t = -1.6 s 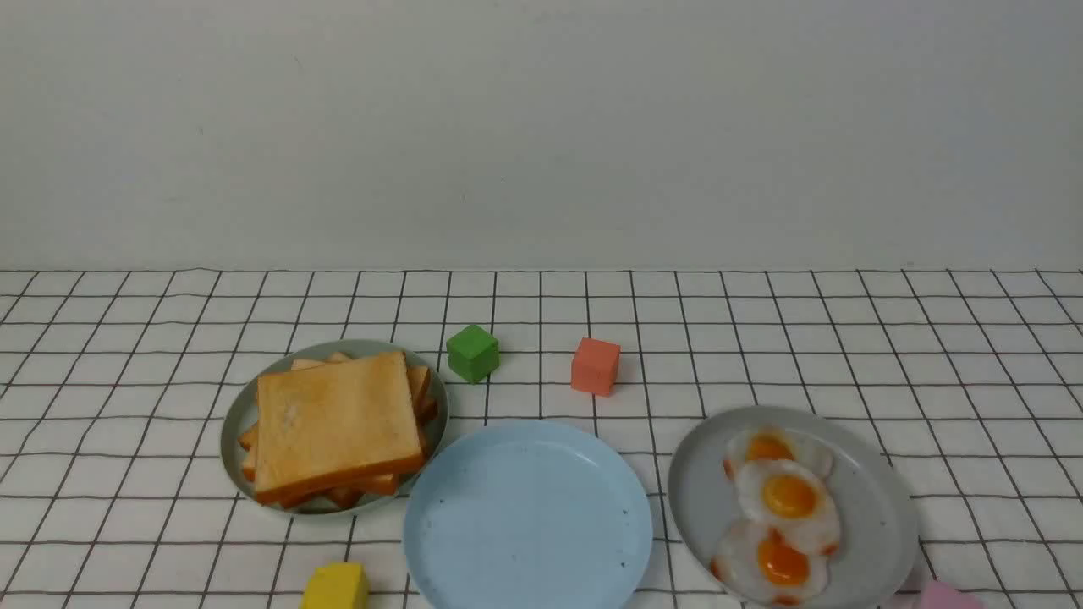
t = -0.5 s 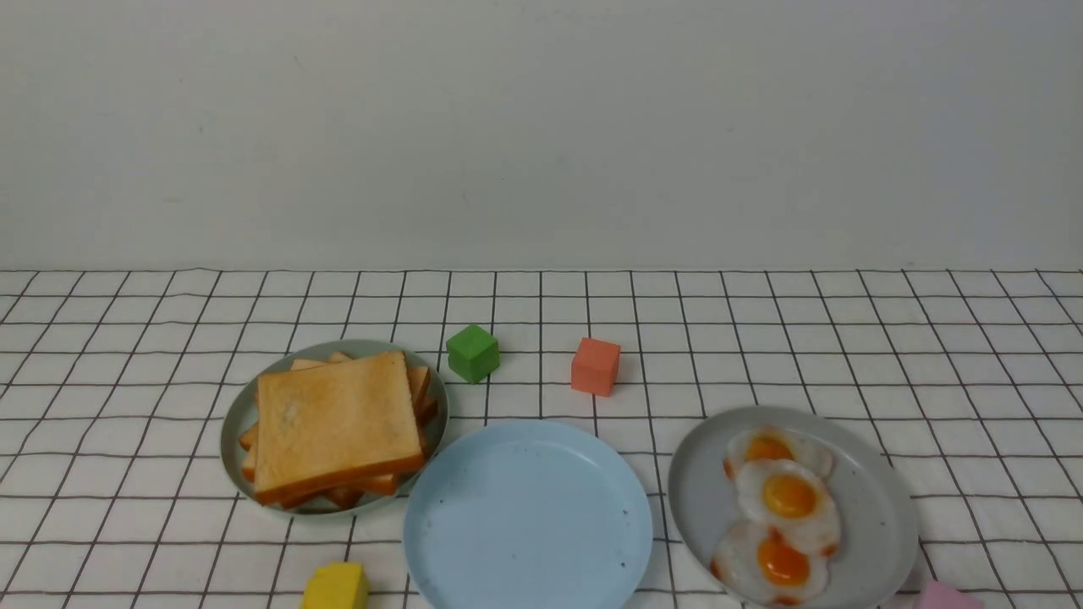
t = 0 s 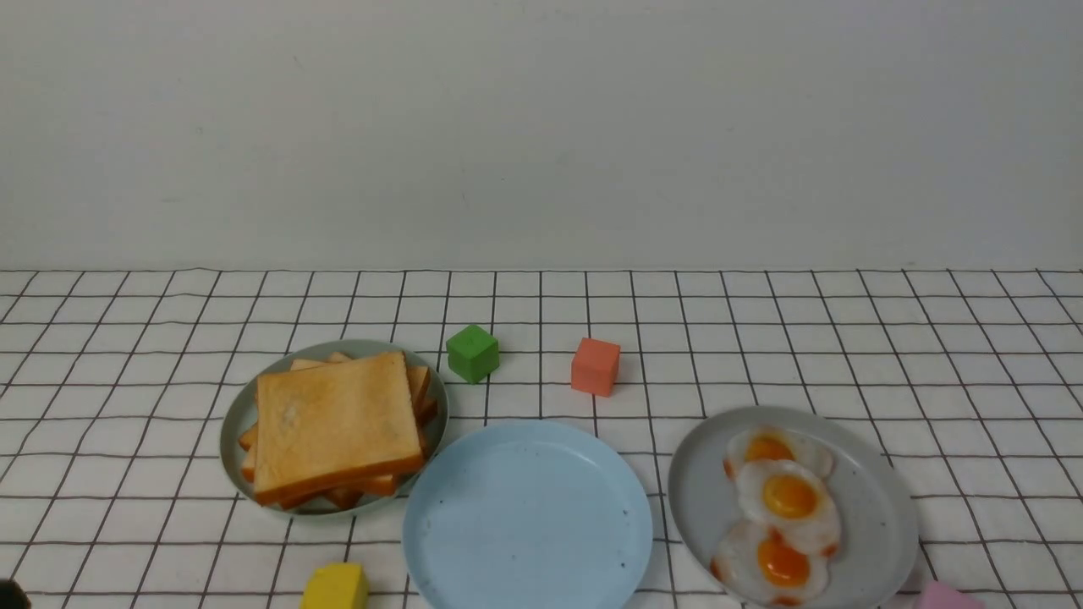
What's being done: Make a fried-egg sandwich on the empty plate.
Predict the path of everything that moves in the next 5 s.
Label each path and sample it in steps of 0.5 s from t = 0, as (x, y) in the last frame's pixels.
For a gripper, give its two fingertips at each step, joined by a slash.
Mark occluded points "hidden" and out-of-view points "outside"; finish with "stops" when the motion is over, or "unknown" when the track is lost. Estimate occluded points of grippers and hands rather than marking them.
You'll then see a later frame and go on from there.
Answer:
toast slice: (337, 426) (337, 426) (337, 426) (337, 426) (337, 426) (337, 426) (337, 426) (337, 427) (336, 428) (358, 406) (458, 425)
robot's left gripper: outside outside outside (15, 282)/(49, 248) (136, 368)/(172, 342) (236, 419)/(277, 402) (235, 390)/(275, 368) (263, 429)/(300, 406) (278, 428)/(293, 419) (258, 375)/(264, 372) (407, 438)/(412, 435)
robot's right gripper: outside outside outside outside outside (1001, 529)/(1051, 529) (1004, 554)/(1054, 550) (999, 540)/(1049, 537) (1000, 545)/(1050, 541) (1002, 557)/(1052, 553) (1002, 557)/(1052, 553)

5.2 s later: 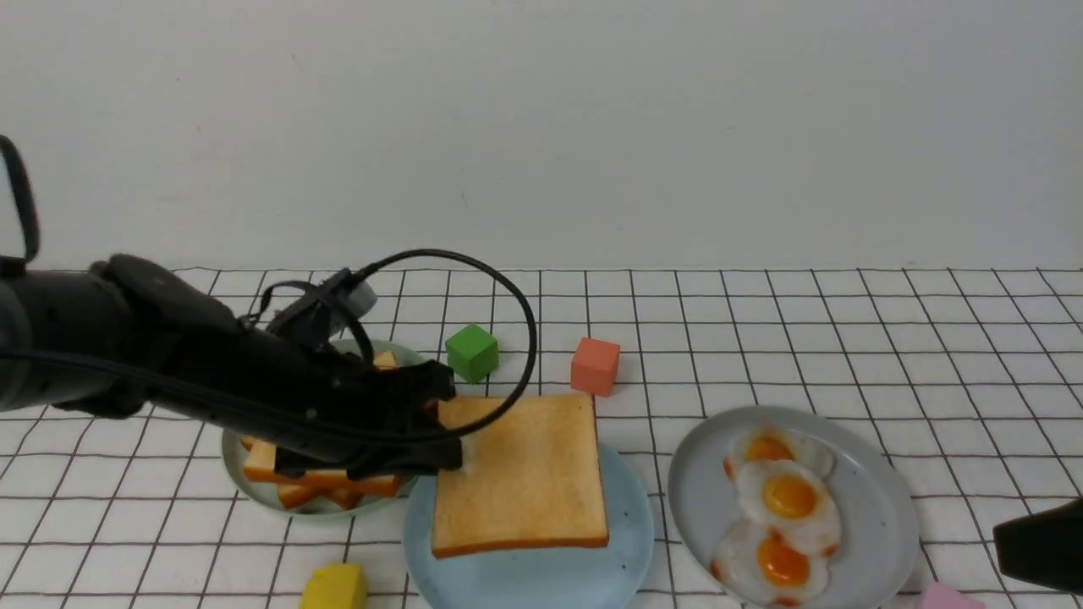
toast slice: (520, 475) (522, 505) (525, 528) stops
fried egg: (789, 504) (789, 504) (789, 504) (789, 504) (789, 504) (789, 504) (789, 504) (726, 494) (664, 483) (594, 491) (513, 524)
robot's left gripper: (448, 457)/(453, 455) (443, 504)/(486, 483) (367, 414)/(437, 402) (319, 423)/(329, 427) (409, 564)/(409, 564) (448, 556)/(448, 556) (450, 553)/(450, 553) (451, 540)/(451, 541) (446, 546)/(446, 546) (224, 607)/(225, 607) outside
robot's right gripper: (1001, 553)/(1051, 549) (1000, 548)/(1051, 545) (1032, 534)/outside (938, 521)/(997, 533) (824, 480)/(869, 488) (802, 473)/(839, 485) (804, 476)/(836, 485) (811, 493)/(814, 494) (816, 442)/(819, 443) (573, 487)/(576, 487) (528, 479)/(563, 477)

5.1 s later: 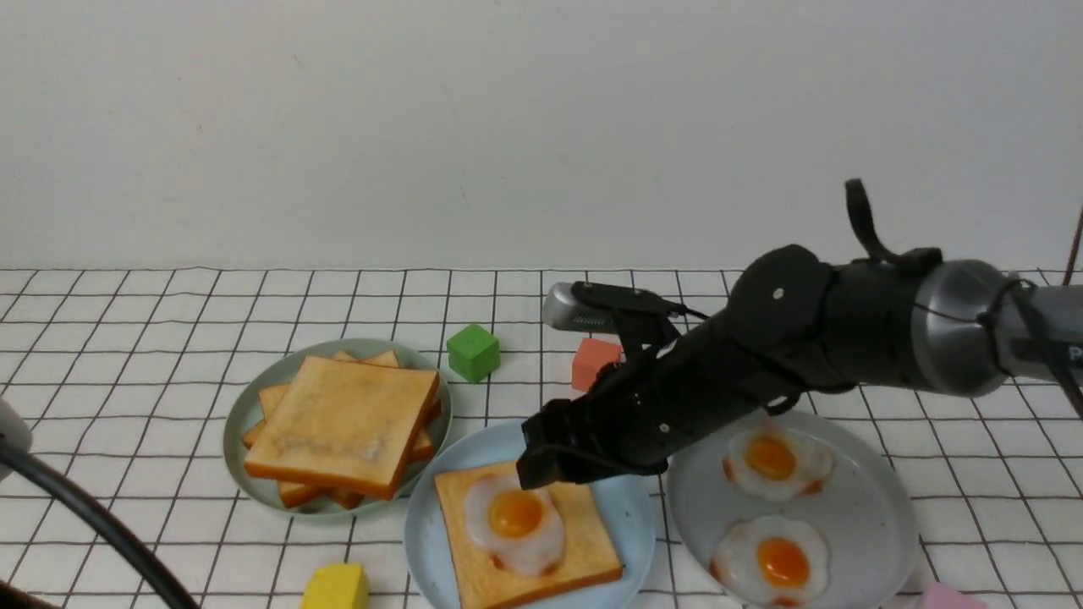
toast slice: (342, 426) (342, 426) (342, 426) (342, 426) (343, 426) (353, 408) (396, 404) (483, 488) (515, 513) stops
robot's left gripper: outside (179, 488)/(185, 488) (216, 444)/(216, 444) (214, 454)/(250, 423) (246, 461)/(294, 427) (272, 453)/(276, 451) (366, 426)/(369, 423) (421, 547)/(425, 545) (434, 536)/(446, 528) (374, 539)/(445, 511) (310, 398)/(333, 395)
robot's right gripper: (523, 475)/(568, 471) (732, 400)/(804, 358) (866, 581)/(932, 521) (830, 596)/(888, 534) (787, 531)/(840, 467) (786, 530)/(839, 466) (784, 517)/(838, 455) (782, 510)/(837, 449) (788, 537)/(840, 472) (807, 541)/(842, 498) (1054, 467)/(1055, 467)

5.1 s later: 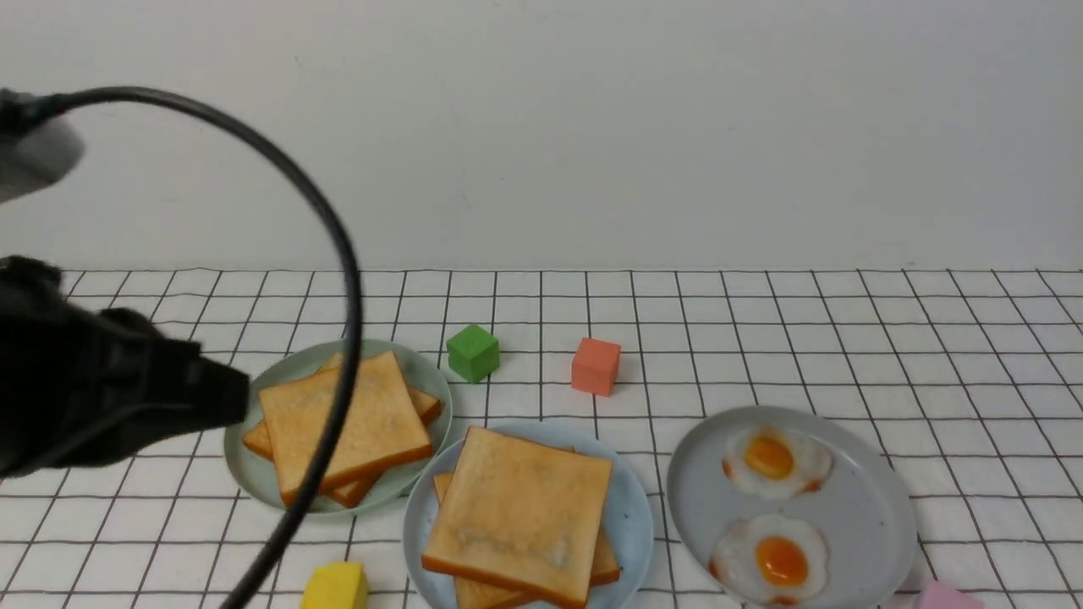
robot's left gripper: (257, 390)/(258, 390) outside outside outside outside stops
robot's right gripper: outside outside (1079, 529)/(1081, 528) (1078, 529)/(1081, 527) (1077, 530)/(1081, 527) (1076, 531)/outside (1075, 532)/outside outside outside outside outside

